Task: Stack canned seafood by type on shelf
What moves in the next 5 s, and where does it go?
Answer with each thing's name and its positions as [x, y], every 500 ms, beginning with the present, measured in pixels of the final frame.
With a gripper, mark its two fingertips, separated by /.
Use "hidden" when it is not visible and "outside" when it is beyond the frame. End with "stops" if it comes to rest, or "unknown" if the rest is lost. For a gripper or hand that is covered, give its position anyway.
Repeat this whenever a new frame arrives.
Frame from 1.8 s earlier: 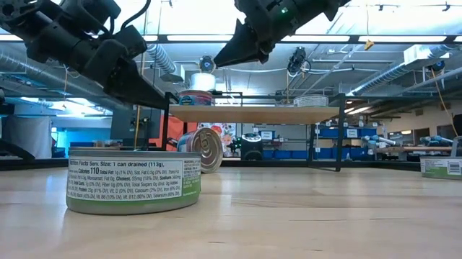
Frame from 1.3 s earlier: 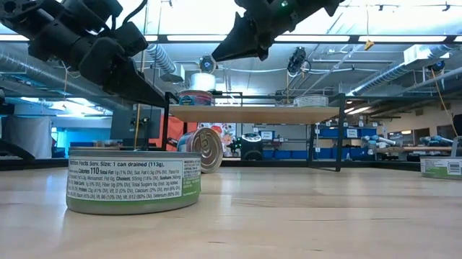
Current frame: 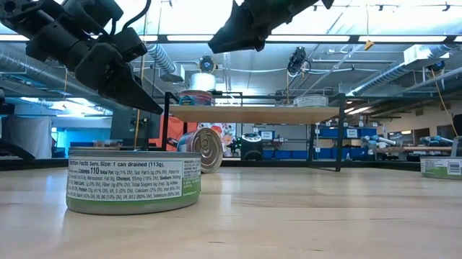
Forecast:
red and blue seafood can: [200, 150] [200, 150] [200, 150] [200, 150] [200, 150] [201, 150] [203, 150] [206, 149] [202, 112] [201, 65] [204, 77]
robot's left gripper: [162, 112]/[158, 108] [163, 111]/[158, 109] [163, 111]/[159, 109] [163, 101]/[160, 99] [154, 110]/[151, 109] [153, 111]/[150, 109] [153, 111]/[149, 109] [153, 111]/[149, 109] [155, 108]/[151, 106] [159, 99]/[155, 97] [161, 94]/[157, 92]
robot's right gripper: [210, 46]/[213, 52] [210, 45]/[214, 51] [207, 50]/[211, 56] [192, 73]/[194, 75] [198, 113]/[191, 106] [200, 133]/[190, 123] [209, 144]/[202, 138] [216, 147]/[213, 147] [208, 110]/[209, 116] [206, 62]/[213, 69] [207, 68]/[214, 79]

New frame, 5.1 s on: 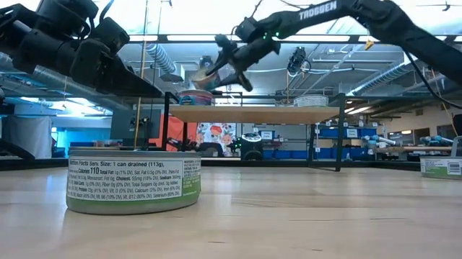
red and blue seafood can: [205, 80] [204, 84] [202, 88] [201, 91] stops
robot's left gripper: [161, 93]/[158, 91] [161, 94]/[157, 92] [161, 94]/[157, 91] [161, 94]/[157, 91] [161, 94]/[157, 91] [161, 95]/[156, 91] [161, 94]/[156, 91] [161, 95]/[156, 92] [159, 97]/[155, 94] [155, 94]/[145, 88] [148, 88]/[133, 79]
robot's right gripper: [205, 73]/[212, 85] [202, 81]/[210, 94] [200, 80]/[211, 96] [198, 80]/[209, 97] [197, 78]/[210, 95] [200, 77]/[214, 94] [201, 78]/[215, 94] [215, 75]/[219, 78] [213, 47]/[213, 48] [193, 83]/[193, 83] [224, 88]/[224, 88]

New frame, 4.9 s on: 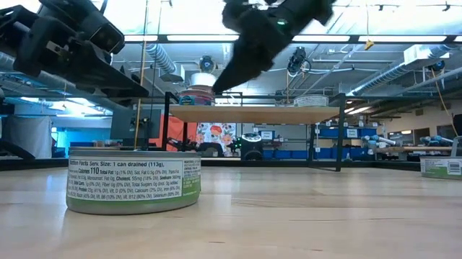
green and white tuna can: [134, 182] [134, 182] [134, 182] [134, 182] [134, 182] [134, 182] [134, 183] [125, 183] [114, 183] [143, 169] [173, 153]
robot's left gripper: [147, 93]/[132, 84] [139, 92]/[126, 79] [174, 125]/[162, 110] [187, 126]/[171, 106] [161, 137]/[143, 119] [158, 151]/[140, 135] [169, 162]/[152, 154] [151, 168]/[139, 161] [146, 167]/[145, 167] [169, 138]/[168, 138] [189, 120]/[189, 120]
robot's right gripper: [216, 90]/[216, 90] [256, 94]/[257, 95] [264, 95]/[264, 95] [281, 91]/[280, 91] [281, 87]/[281, 87] [275, 90]/[275, 90] [274, 90]/[273, 90] [273, 89]/[273, 90] [272, 87]/[272, 88] [270, 83]/[270, 83] [270, 92]/[270, 98]

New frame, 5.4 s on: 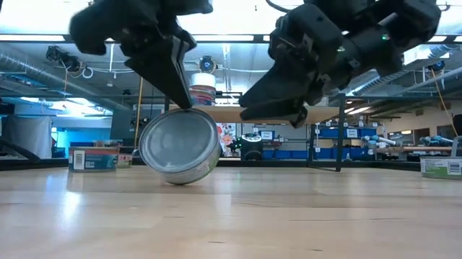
green and white tuna can: [180, 147] [186, 170] [186, 170] [186, 170] [186, 170] [184, 170] [181, 170] [178, 170] [180, 166] [186, 158] [191, 150]
robot's left gripper: [189, 108]/[189, 108] [185, 95]/[184, 95] [172, 124]/[172, 124] [163, 127]/[163, 126] [160, 143]/[162, 136] [160, 164]/[164, 156] [164, 161]/[164, 160] [168, 160]/[168, 160] [176, 158]/[176, 158] [158, 176]/[158, 176] [175, 153]/[175, 153]
robot's right gripper: [239, 104]/[241, 118] [217, 100]/[219, 122] [220, 105]/[220, 124] [219, 107]/[219, 124] [220, 110]/[220, 126] [219, 108]/[220, 124] [222, 105]/[221, 123] [232, 96]/[229, 113] [246, 80]/[242, 96] [241, 85]/[240, 86] [229, 98]/[230, 99]

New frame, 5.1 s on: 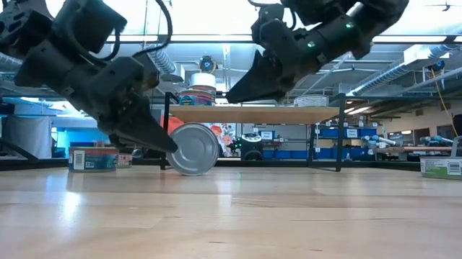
green and white tuna can: [192, 149] [196, 149] [197, 149] [195, 149] [197, 149] [198, 150] [200, 150] [199, 149] [200, 130] [241, 77] [280, 76]
robot's left gripper: [176, 149]/[176, 149] [174, 137]/[174, 137] [173, 131]/[173, 131] [170, 131]/[170, 131] [169, 131]/[169, 131] [169, 131]/[169, 131] [169, 131]/[169, 131] [169, 131]/[169, 131] [169, 130]/[169, 130] [172, 117]/[172, 117] [172, 117]/[172, 117]
robot's right gripper: [227, 97]/[228, 100] [215, 69]/[217, 77] [201, 99]/[202, 102] [194, 127]/[194, 126] [192, 126]/[193, 125] [198, 127]/[194, 127] [204, 131]/[201, 131] [207, 133]/[204, 135] [208, 125]/[206, 127] [241, 39]/[243, 44] [291, 73]/[297, 78]

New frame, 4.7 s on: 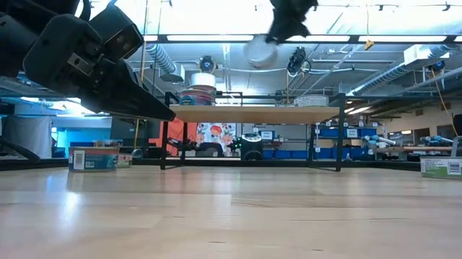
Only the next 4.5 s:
green and white tuna can: [261, 53] [292, 91] [292, 94] [296, 101] stops
robot's left gripper: [172, 117]/[172, 117] [172, 117]/[172, 117] [172, 117]/[172, 117] [172, 117]/[172, 117] [172, 117]/[172, 117] [172, 117]/[172, 117] [170, 117]/[170, 117] [171, 120]/[171, 120] [194, 97]/[193, 97] [191, 106]/[191, 106]
robot's right gripper: [266, 43]/[271, 48] [295, 83]/[301, 89] [294, 84]/[301, 92] [299, 90]/[309, 97] [298, 74]/[305, 80] [304, 47]/[304, 48] [321, 35]/[321, 35] [376, 29]/[375, 30] outside outside

